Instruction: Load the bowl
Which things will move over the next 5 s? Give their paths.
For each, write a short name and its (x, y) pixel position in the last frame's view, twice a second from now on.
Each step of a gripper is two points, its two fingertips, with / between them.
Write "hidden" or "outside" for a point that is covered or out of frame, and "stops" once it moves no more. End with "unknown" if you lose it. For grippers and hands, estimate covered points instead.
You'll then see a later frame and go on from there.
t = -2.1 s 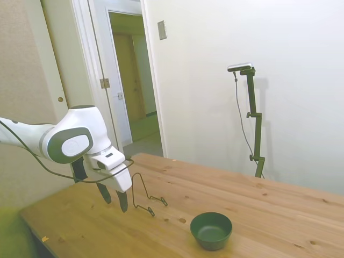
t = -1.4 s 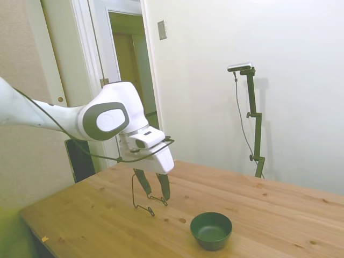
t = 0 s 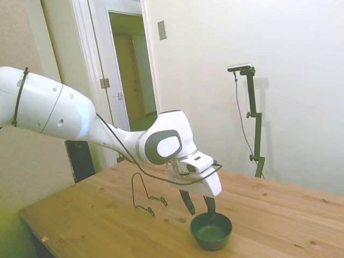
dark green bowl: (211, 231) (211, 231) (211, 231) (212, 231) (213, 232) (214, 232) (205, 223) (167, 189) (145, 172) (141, 175) (140, 177)
gripper: (212, 220)/(194, 213) (209, 224)/(192, 217) (211, 227)/(193, 219) (211, 228)/(194, 220) (207, 227)/(198, 223) (202, 225)/(201, 225) (196, 218)/(196, 218) (148, 172)/(148, 172) (130, 160)/(130, 160) (132, 160)/(132, 160) (134, 162)/(134, 162)

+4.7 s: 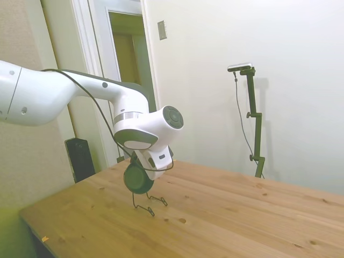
dark green bowl: (139, 178) (141, 176) (142, 180) (145, 185) (146, 188) (147, 191) stops
gripper: (133, 164)/(133, 164) (135, 162)/(135, 162) (137, 168)/(137, 168) (139, 172)/(139, 172) (140, 174)/(140, 174) (141, 177)/(141, 177) (142, 179)/(142, 179) (142, 180)/(142, 180) (142, 181)/(142, 181) (142, 183)/(142, 181) (145, 185)/(141, 178)

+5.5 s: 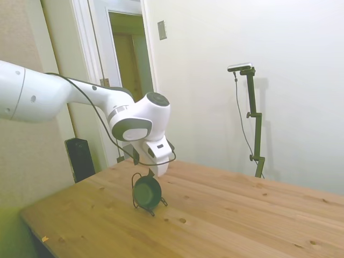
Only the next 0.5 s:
gripper: (146, 178)/(137, 165) (144, 163)/(132, 155)

